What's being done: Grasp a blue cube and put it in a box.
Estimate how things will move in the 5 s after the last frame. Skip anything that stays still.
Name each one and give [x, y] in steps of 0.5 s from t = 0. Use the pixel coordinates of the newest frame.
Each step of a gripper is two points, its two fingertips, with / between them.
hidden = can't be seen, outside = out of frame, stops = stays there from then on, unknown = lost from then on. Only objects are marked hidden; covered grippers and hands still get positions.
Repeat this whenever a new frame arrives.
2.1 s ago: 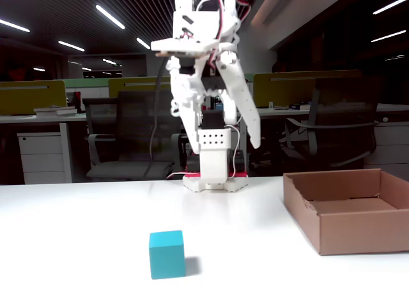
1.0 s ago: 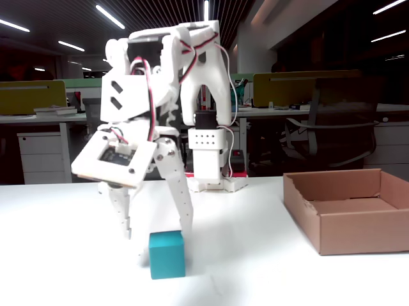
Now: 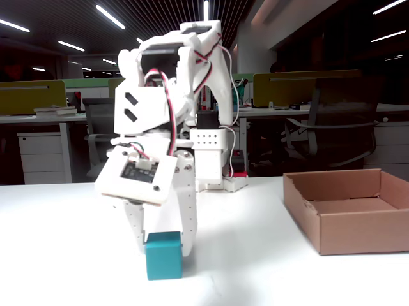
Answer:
blue cube: [164, 256] [161, 258] [192, 202] [255, 157] [319, 127] [349, 156] [358, 182] [360, 194] [362, 204] stops
white robot gripper: [144, 253]/[185, 256] [141, 254]/[183, 258] [170, 196]/[215, 200] [234, 159]/[275, 154] [301, 128]/[337, 121] [333, 158]/[366, 150] [344, 184]/[377, 177] [347, 198]/[383, 190] [349, 206]/[390, 197] [348, 188]/[399, 171] [335, 156]/[385, 137]

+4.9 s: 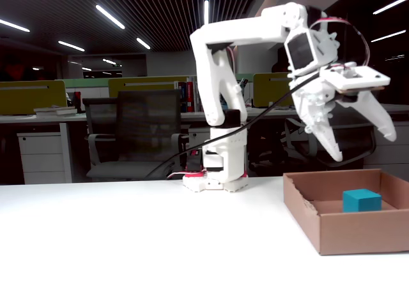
white robot gripper: [339, 160]/[392, 140] [320, 138]/[357, 124] [313, 134]/[339, 120] [302, 154]/[324, 141] [299, 171]/[321, 158] [295, 177]/[318, 165] [294, 177]/[319, 164] [294, 178]/[321, 163] stops

